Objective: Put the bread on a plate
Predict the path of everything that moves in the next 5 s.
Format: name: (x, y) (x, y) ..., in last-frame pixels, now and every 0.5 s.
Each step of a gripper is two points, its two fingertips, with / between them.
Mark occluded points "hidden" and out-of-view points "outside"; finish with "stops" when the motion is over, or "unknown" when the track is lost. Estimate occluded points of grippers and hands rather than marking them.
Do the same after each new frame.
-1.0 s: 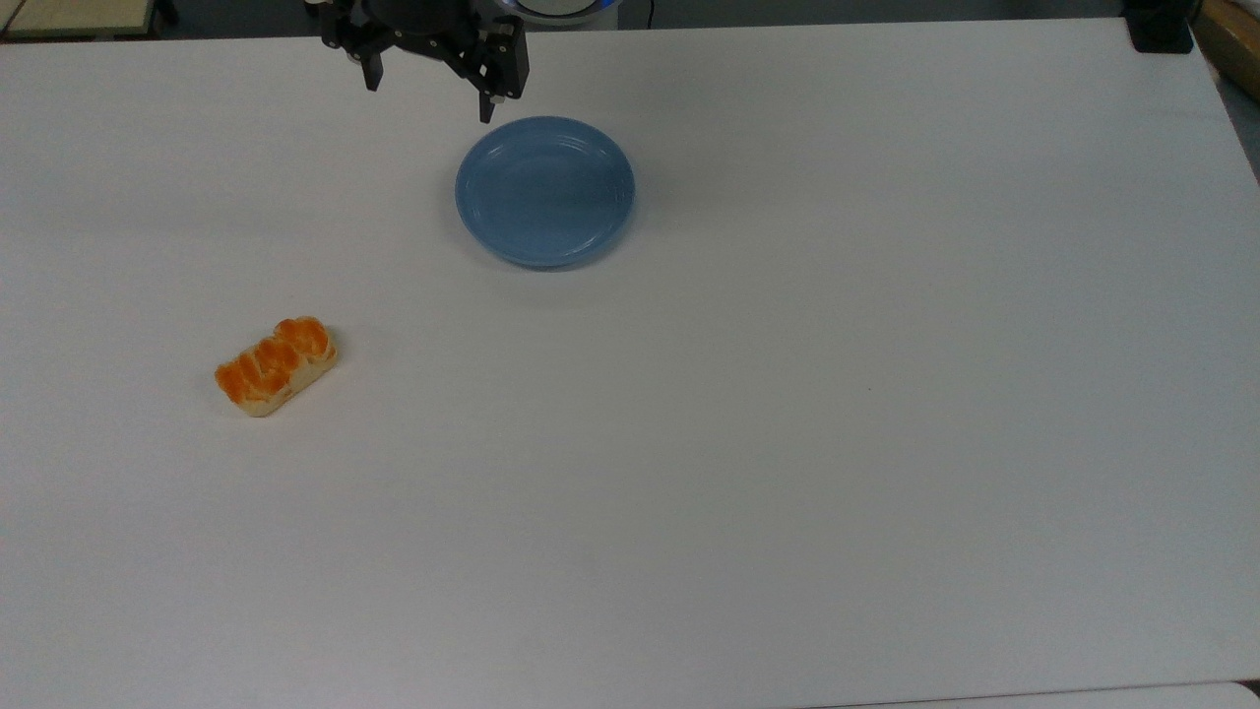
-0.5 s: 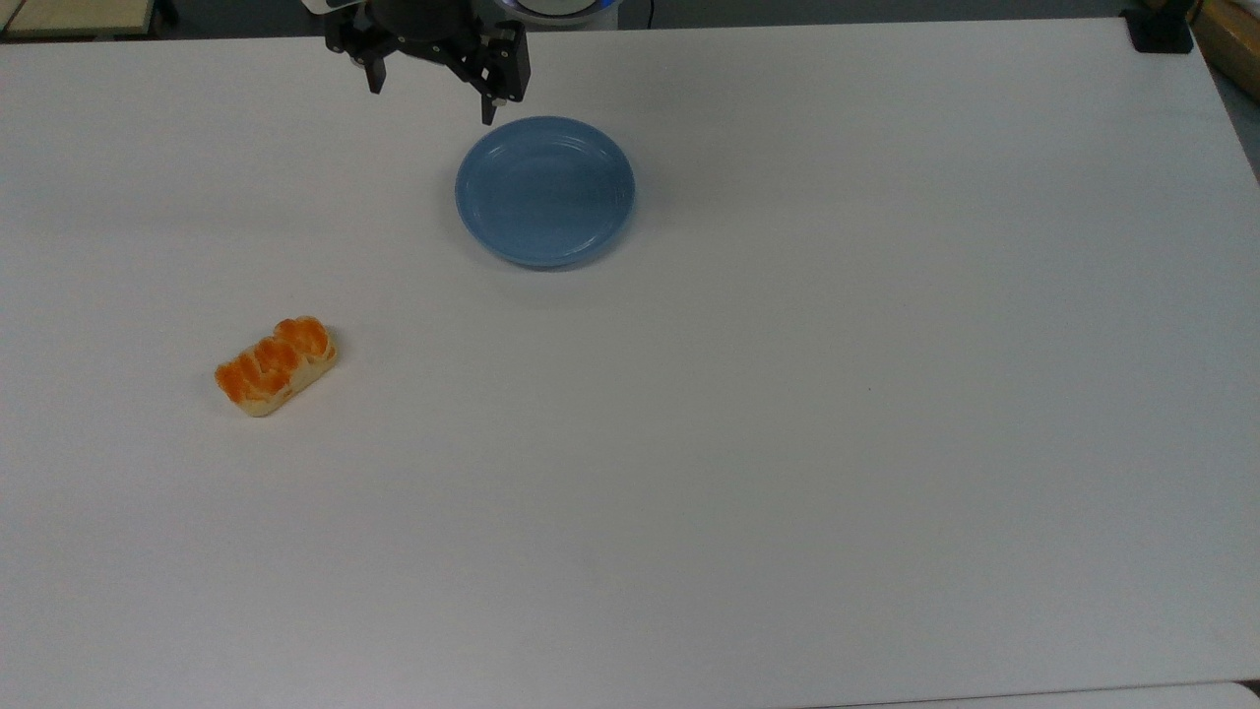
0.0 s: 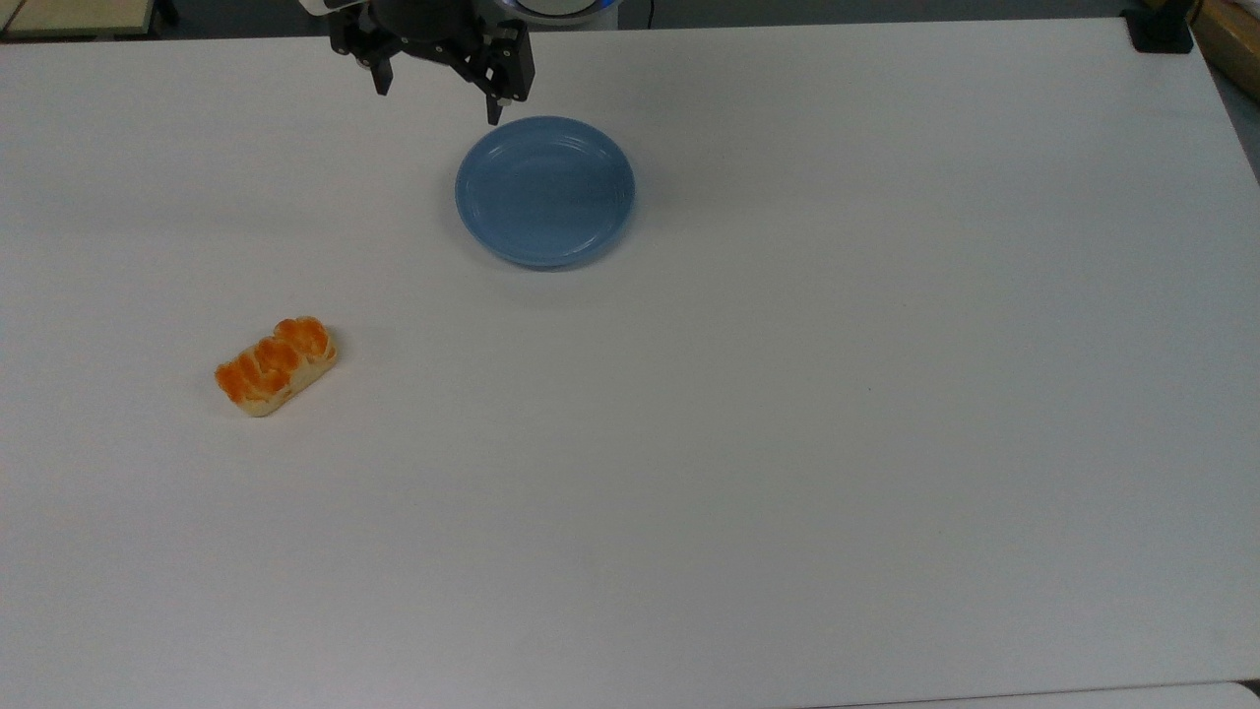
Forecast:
golden bread roll: (278, 366) (278, 366) (278, 366) (278, 366) (277, 366) (271, 359) (303, 309) (421, 224) (538, 203) (558, 195) (567, 197)
gripper: (388, 88)/(488, 113) (384, 90)/(484, 115) (283, 169)/(372, 209) (229, 269)/(294, 323) (241, 336)/(294, 392) (258, 357)/(289, 389) (280, 327)/(291, 335) (407, 228)/(431, 236) (534, 214)/(561, 218) (531, 202)/(574, 206) (507, 192)/(590, 200)

